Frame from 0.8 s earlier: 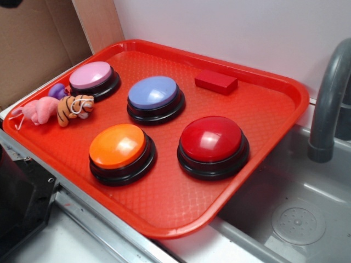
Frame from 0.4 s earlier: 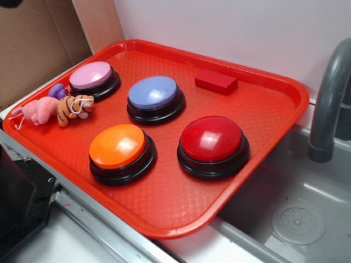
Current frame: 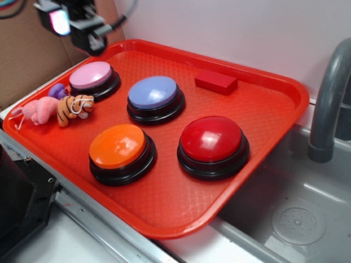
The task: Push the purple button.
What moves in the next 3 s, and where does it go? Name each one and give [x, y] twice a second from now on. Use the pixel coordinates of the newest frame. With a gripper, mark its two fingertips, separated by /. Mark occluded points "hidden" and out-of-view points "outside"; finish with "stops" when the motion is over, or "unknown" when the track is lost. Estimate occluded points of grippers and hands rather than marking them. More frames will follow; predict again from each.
robot's right gripper: [69, 40]/[98, 54] [119, 58]/[144, 74] [136, 79]/[160, 94] [141, 86]/[165, 103] [131, 73]/[155, 90] [122, 54]/[146, 71] [115, 44]/[140, 59]

